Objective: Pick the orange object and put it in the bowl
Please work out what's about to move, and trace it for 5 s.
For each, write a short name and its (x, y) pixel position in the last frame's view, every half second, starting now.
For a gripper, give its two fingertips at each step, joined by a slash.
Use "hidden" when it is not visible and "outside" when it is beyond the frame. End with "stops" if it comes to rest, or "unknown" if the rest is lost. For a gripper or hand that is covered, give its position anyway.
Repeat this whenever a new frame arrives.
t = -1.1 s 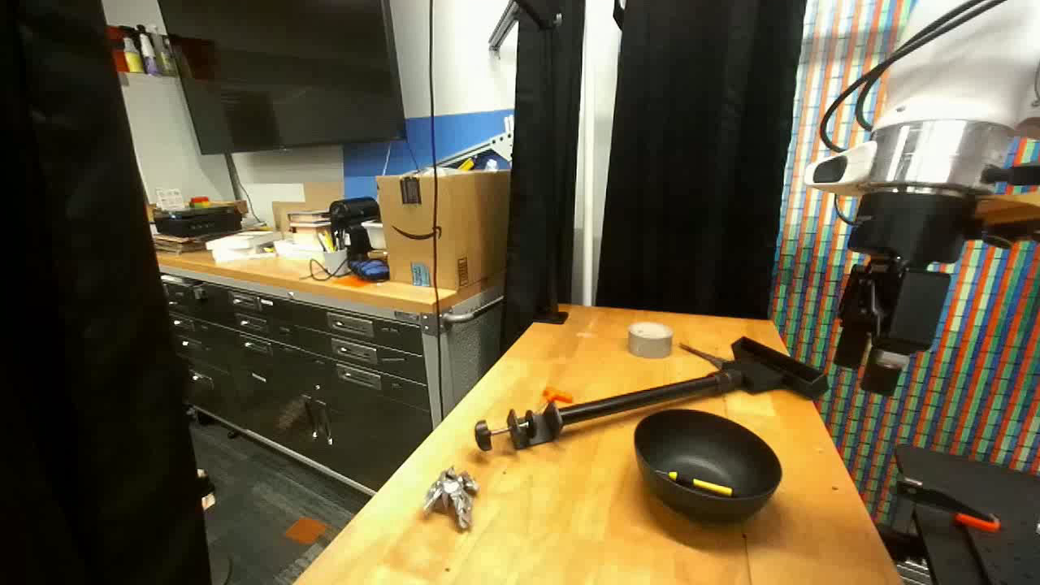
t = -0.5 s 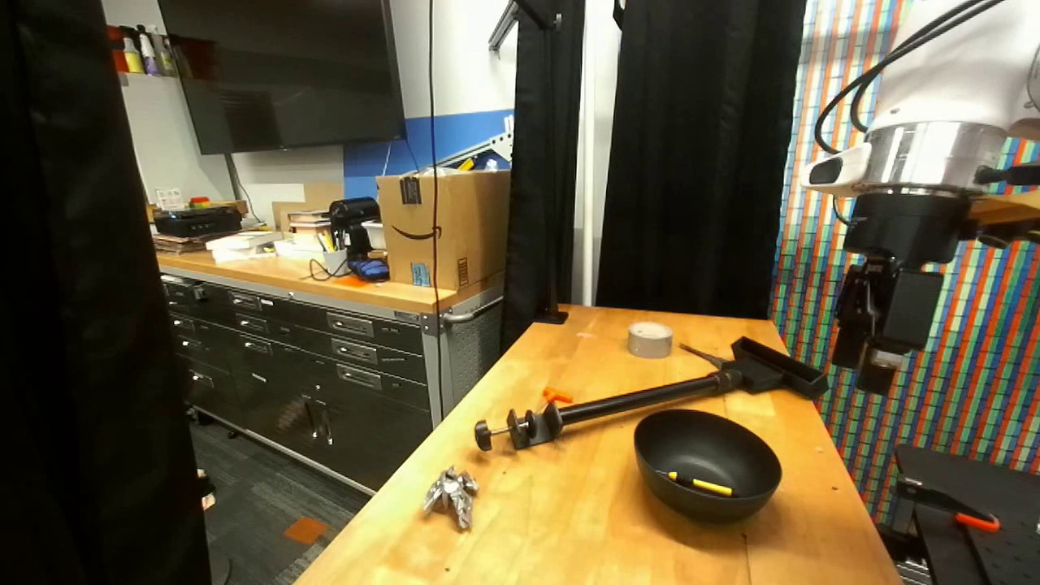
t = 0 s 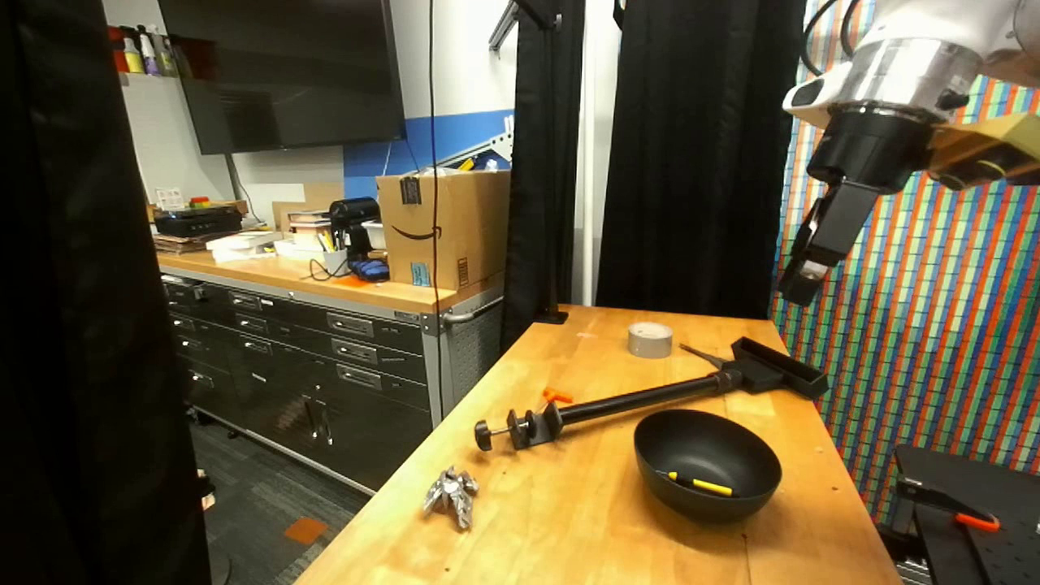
gripper: (786, 295)/(795, 305) (719, 250)/(715, 260) (625, 245)/(602, 253) (567, 270)/(540, 281) (543, 320)/(518, 336) (549, 357)/(527, 374) (561, 370)/(539, 384) (561, 391)/(538, 406) (562, 400)/(541, 414) (558, 405)/(549, 411) (555, 401)/(549, 405)

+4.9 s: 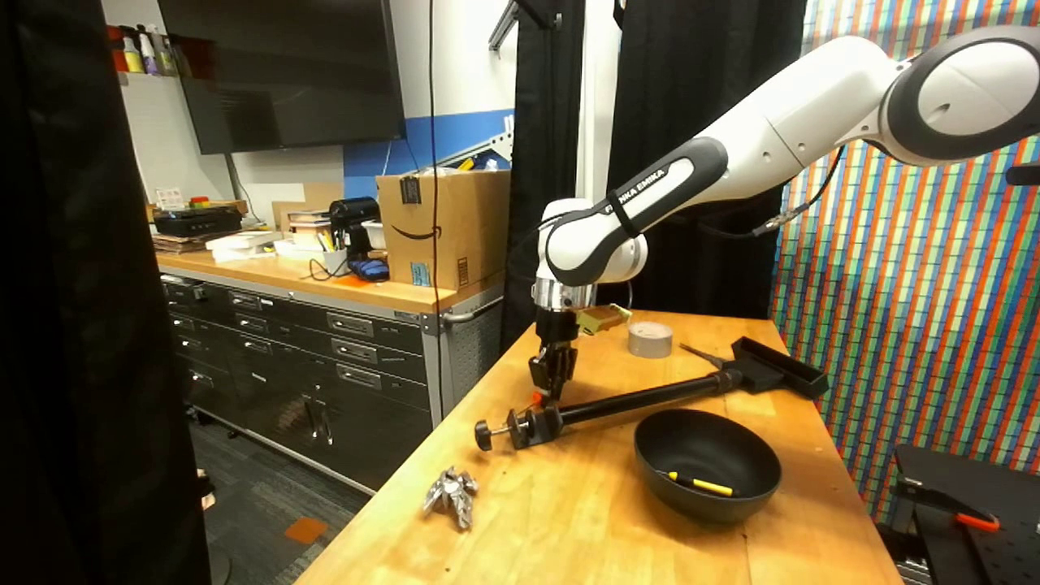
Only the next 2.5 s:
orange T-handle hex key: (543, 400) (543, 356) (585, 336) (651, 352) (706, 401) (720, 478)
gripper: (555, 404)/(549, 408) (557, 360)/(550, 363) (601, 335)/(594, 337) (670, 356)/(663, 358) (730, 401)/(724, 404) (749, 416)/(736, 423)

